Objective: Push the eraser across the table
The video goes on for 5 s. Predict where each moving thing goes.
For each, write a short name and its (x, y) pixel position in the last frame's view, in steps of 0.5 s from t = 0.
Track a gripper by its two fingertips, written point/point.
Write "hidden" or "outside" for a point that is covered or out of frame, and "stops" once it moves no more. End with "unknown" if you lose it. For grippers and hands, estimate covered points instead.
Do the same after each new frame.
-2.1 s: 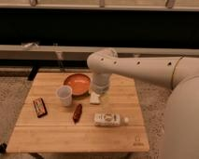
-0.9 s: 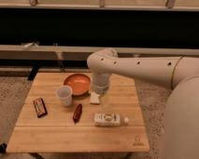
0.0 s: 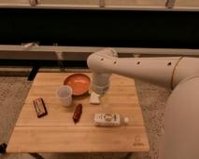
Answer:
robot's right gripper: (104, 110)/(89, 95) (103, 110)/(89, 95) (88, 117)/(69, 103) (64, 126)/(42, 115) (50, 132)/(26, 125) (49, 132)/(28, 126) (54, 130)/(35, 123) (55, 130)/(37, 124) (55, 130)/(37, 124) (54, 128)/(36, 122) (55, 126)/(37, 120)

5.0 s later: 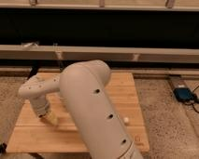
eraser in dark printed sleeve: (40, 108) (40, 108) (40, 107) (40, 106) (39, 105) (39, 105) (39, 105) (39, 105) (39, 105) (38, 104) (38, 102)
robot's right gripper: (55, 126)/(37, 120) (56, 127)/(38, 121) (57, 127)/(39, 122) (55, 122)/(37, 116) (51, 117)/(33, 111) (53, 117)/(34, 111) (58, 122)/(39, 117) (59, 124)/(40, 119) (57, 123)/(38, 119) (57, 120)/(39, 117) (58, 116)/(40, 113)

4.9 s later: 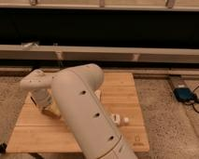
eraser in dark printed sleeve: (38, 102) (37, 100) (37, 98) (36, 96) (36, 94) (35, 93) stops
robot's right gripper: (58, 117)/(40, 114) (57, 114)/(39, 111) (56, 112)/(38, 109) (55, 110)/(37, 107) (53, 108)/(35, 106) (51, 105)/(33, 103) (54, 104)/(35, 102) (58, 102)/(39, 100) stops

